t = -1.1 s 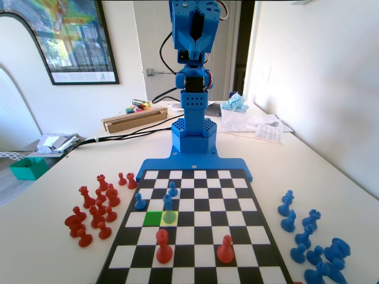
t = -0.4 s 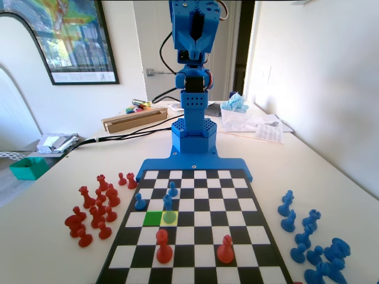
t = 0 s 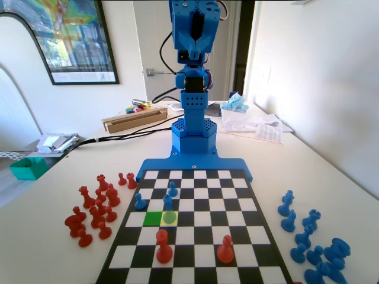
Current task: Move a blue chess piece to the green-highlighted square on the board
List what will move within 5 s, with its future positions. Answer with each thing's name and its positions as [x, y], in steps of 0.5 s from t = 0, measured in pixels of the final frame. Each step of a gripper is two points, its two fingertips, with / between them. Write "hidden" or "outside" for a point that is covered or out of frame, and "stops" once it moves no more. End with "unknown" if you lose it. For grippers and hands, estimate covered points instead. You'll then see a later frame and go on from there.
blue chess piece: [169, 210] [169, 210] [169, 210] [169, 210] [169, 210] [169, 210] [169, 210] [169, 210] [169, 210] [166, 210] [153, 210]
gripper: [189, 71]/[189, 71] [192, 79]/[192, 79] [183, 91]/[183, 91] [155, 154]/[155, 154] [155, 202]/[167, 206] [157, 216]/[170, 220] [165, 221]/[176, 224] [163, 224]/[175, 227] [163, 223]/[170, 225] [164, 225]/[167, 226] [145, 220]/[147, 221]

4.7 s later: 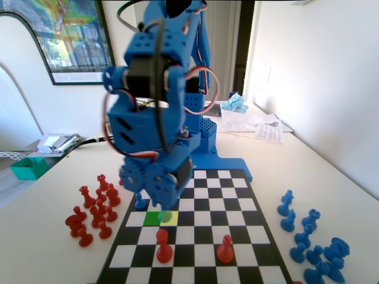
blue chess piece: [164, 209] [146, 211] [153, 212] stops
gripper: [160, 223]/[163, 224] [140, 223]/[143, 224] [148, 226]/[151, 227] [151, 220]/[161, 224] [147, 196]/[163, 200] [179, 86]/[194, 86] [196, 67]/[207, 68] [197, 81]/[204, 81] [193, 77]/[193, 77] [191, 72]/[191, 72] [191, 72]/[191, 72]

